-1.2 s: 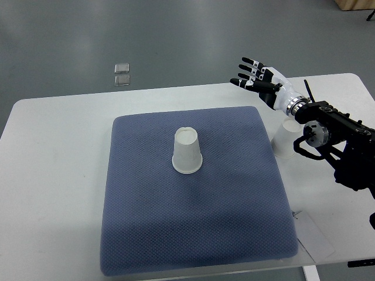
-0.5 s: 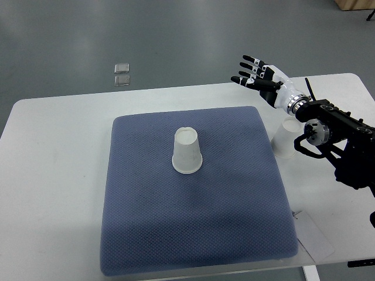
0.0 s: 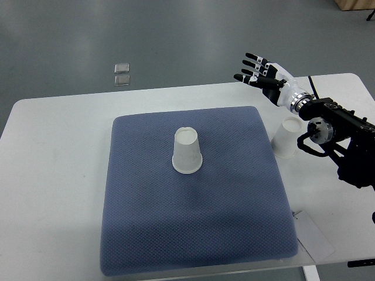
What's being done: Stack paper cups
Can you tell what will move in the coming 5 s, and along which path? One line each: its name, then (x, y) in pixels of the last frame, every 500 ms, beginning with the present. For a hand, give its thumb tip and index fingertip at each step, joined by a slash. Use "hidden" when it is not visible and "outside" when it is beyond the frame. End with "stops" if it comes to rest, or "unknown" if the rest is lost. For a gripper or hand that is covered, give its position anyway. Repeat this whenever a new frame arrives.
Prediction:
white paper cup: (287, 138) (287, 138) (287, 138) (287, 138) (287, 138) (287, 138) (287, 138) (285, 130) (277, 90) (230, 81) (195, 96)
five-fingered robot hand: (248, 83)/(234, 76) (253, 76)/(239, 69) (247, 79)/(237, 77) (268, 110)/(252, 74) (280, 125)/(260, 94) (293, 140)/(267, 114) (294, 141)/(272, 121) (292, 131)/(273, 116) (285, 90)/(267, 76) (241, 80)/(218, 66) (206, 95)/(180, 83)

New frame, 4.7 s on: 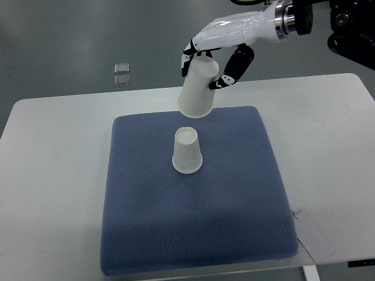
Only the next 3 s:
white paper cup: (198, 88) (193, 102) (187, 116) (184, 131) (187, 148) stops
five-fingered robot hand: (210, 87)/(183, 74) (203, 101)/(177, 90) (196, 115)/(171, 106) (193, 128)/(164, 117) (207, 130)/(166, 102) (224, 93)/(200, 61) (241, 74)/(232, 73)

